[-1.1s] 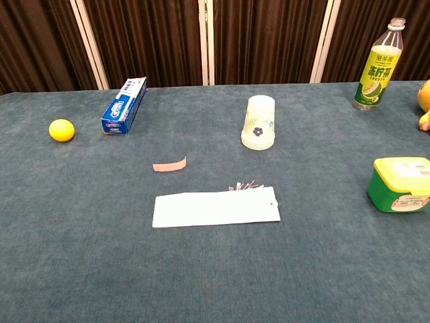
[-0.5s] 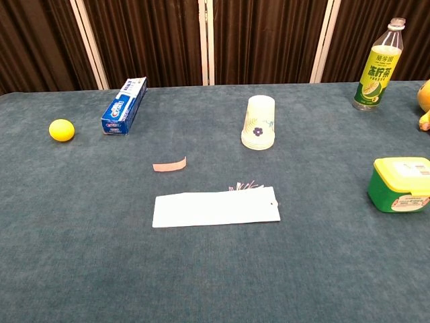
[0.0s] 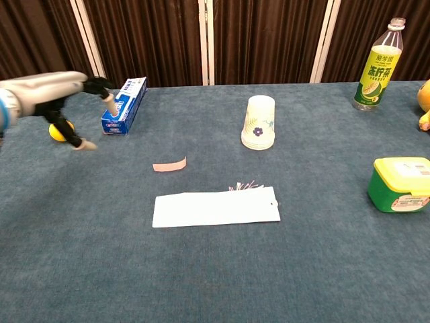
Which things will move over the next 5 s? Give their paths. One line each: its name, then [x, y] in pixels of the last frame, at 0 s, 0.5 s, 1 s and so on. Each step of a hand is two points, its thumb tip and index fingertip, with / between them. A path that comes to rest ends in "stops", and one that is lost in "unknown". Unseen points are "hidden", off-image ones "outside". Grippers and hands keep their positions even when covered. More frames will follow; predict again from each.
pink sticky note strip: [170, 166] [170, 166] [170, 166] [171, 166] [179, 165] [196, 172] [205, 192] [201, 206] stops
left robot hand: [95, 147]/[115, 114] [144, 163]/[156, 144] [156, 171]/[166, 160] [160, 171]/[164, 164] [167, 165]/[169, 163] [183, 170]/[186, 168] [190, 186]/[202, 171] [184, 198]/[217, 152] [149, 147]/[180, 80] outside outside

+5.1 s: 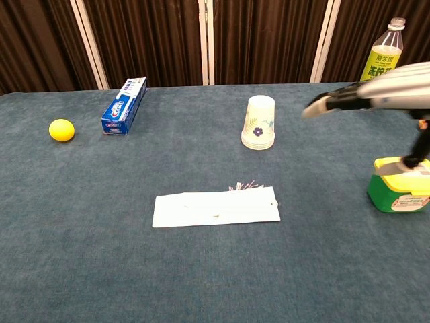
pink sticky note strip: [202, 209] [202, 209] [203, 209] [204, 209] [204, 209] [205, 208] [209, 206] stops
right robot hand: [376, 171]/[304, 115] [271, 181]/[211, 150] [250, 215]/[196, 189] [254, 227]/[203, 204] [261, 229]/[211, 208] [266, 231]/[219, 213] [272, 229]/[225, 212] [274, 229]/[227, 213] [274, 234]/[226, 216] [277, 231]/[231, 215] [278, 235]/[234, 222]

